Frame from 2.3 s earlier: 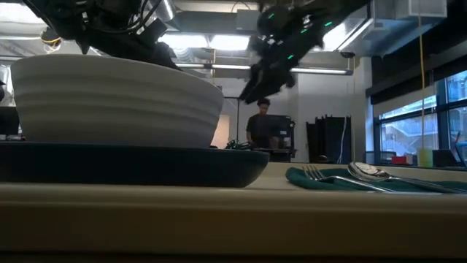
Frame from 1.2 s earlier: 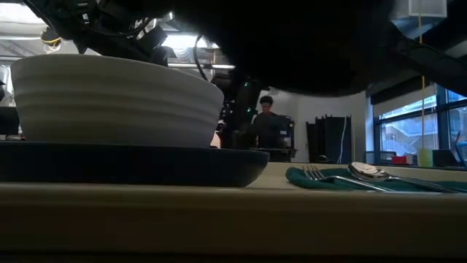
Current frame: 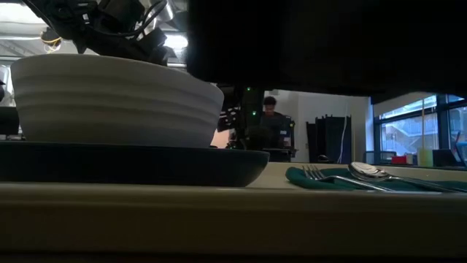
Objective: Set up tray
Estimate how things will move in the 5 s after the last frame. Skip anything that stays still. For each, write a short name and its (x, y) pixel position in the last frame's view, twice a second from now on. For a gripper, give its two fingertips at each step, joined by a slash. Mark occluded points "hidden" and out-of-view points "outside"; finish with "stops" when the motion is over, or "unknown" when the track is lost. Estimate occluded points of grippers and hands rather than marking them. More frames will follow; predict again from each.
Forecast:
robot's left gripper: (184, 90)/(184, 90) (184, 90)/(184, 90) (187, 87)/(187, 87) (186, 88)/(186, 88) (180, 97)/(180, 97) (184, 96)/(184, 96) (197, 127)/(195, 132) (207, 155)/(204, 161) (212, 167)/(209, 172) (206, 179)/(206, 179) (207, 180)/(207, 180)
robot's right gripper: (248, 169)/(243, 168) (250, 171)/(248, 170) (270, 173)/(269, 172) (279, 179)/(279, 178) (287, 179)/(287, 179) (292, 182)/(293, 182) (284, 180)/(285, 180) (277, 178)/(278, 179) (273, 177)/(274, 177) (272, 177)/(272, 177) (268, 175)/(269, 176)

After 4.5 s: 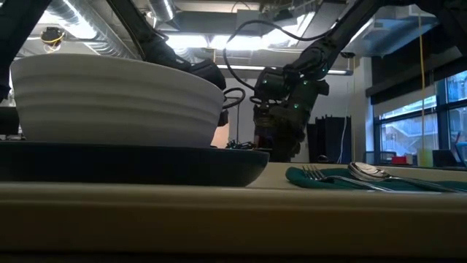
robot's left gripper: (206, 179)/(206, 179) (207, 180)/(207, 180) (207, 180)/(207, 180) (211, 181)/(211, 181) (211, 181)/(211, 181) (211, 182)/(211, 182) (211, 182)/(211, 182) (215, 168)/(214, 170) (221, 166)/(218, 172) (223, 168)/(221, 172) (223, 170)/(222, 172)
robot's right gripper: (272, 177)/(272, 177) (268, 175)/(269, 176) (265, 178)/(267, 177) (281, 181)/(282, 179) (275, 179)/(274, 175) (274, 175)/(273, 172) (278, 182)/(278, 181) (277, 181)/(277, 181) (277, 180)/(277, 180) stops

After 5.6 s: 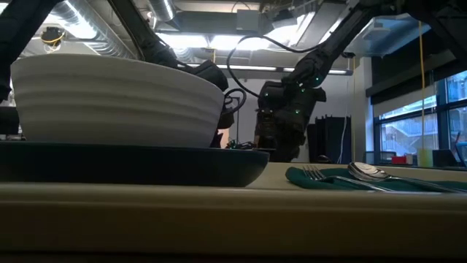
silver table knife: hidden hidden hidden (279, 129) (292, 109) (302, 87) (308, 75) (309, 69) (304, 68) (298, 66) (296, 69)
robot's left gripper: (219, 175)/(219, 175) (222, 169)/(222, 169) (231, 156)/(231, 156) (248, 126)/(248, 126) (252, 98)/(252, 98) (269, 79)/(269, 79) (271, 73)/(271, 73) (270, 68)/(270, 68) (266, 68)/(266, 69) (266, 61)/(266, 61) (264, 60)/(264, 60)
robot's right gripper: (275, 176)/(275, 179) (265, 154)/(267, 158) (272, 132)/(275, 139) (273, 116)/(274, 126) (280, 94)/(282, 100) (298, 70)/(302, 78) (294, 58)/(298, 67) (295, 59)/(300, 72) (291, 57)/(297, 73) (295, 54)/(300, 71) (298, 61)/(302, 72)

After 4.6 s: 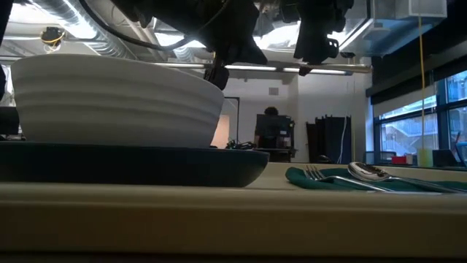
silver table knife: (297, 66) (296, 70) (297, 70) (298, 67) (300, 65) (309, 70) (340, 70) (385, 88) (401, 124) (407, 147) (412, 170)
robot's left gripper: (266, 60)/(266, 60) (263, 64)/(263, 64) (265, 65)/(265, 65) (266, 62)/(266, 62) (265, 63)/(265, 63) (258, 49)/(256, 60) (199, 42)/(201, 44) (194, 39)/(195, 42) (197, 39)/(198, 41) (194, 46)/(195, 48) (194, 46)/(195, 48)
robot's right gripper: (295, 56)/(300, 72) (298, 61)/(302, 71) (299, 63)/(301, 70) (300, 64)/(301, 69) (301, 65)/(302, 68) (307, 72)/(308, 74) (315, 72)/(319, 75) (339, 100)/(346, 102) (368, 133)/(377, 134) (380, 153)/(390, 154) (374, 176)/(384, 176)

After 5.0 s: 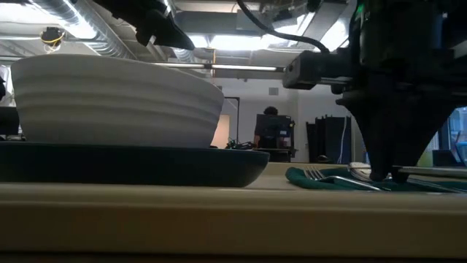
silver table knife: (412, 170) (410, 170) (410, 169) (410, 176) (408, 178) (397, 187) stops
robot's right gripper: (374, 176)/(384, 176) (364, 175)/(374, 176) (364, 175)/(375, 176) (364, 180)/(377, 182) (363, 180)/(376, 182) (361, 180)/(380, 182) (360, 181)/(387, 183) (360, 180)/(386, 182) (364, 180)/(389, 181) (367, 180)/(392, 181) (348, 153)/(371, 154)

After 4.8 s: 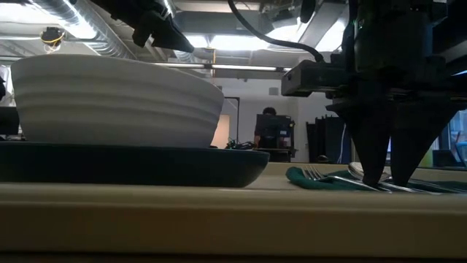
robot's right gripper: (366, 180)/(392, 181) (348, 84)/(362, 87) (372, 84)/(375, 78) (354, 103)/(353, 103) (367, 28)/(354, 46) (426, 37)/(400, 60) (466, 56)/(425, 77) (445, 121)/(403, 135) (453, 166)/(410, 176) (466, 177)/(421, 186) outside/(433, 185)

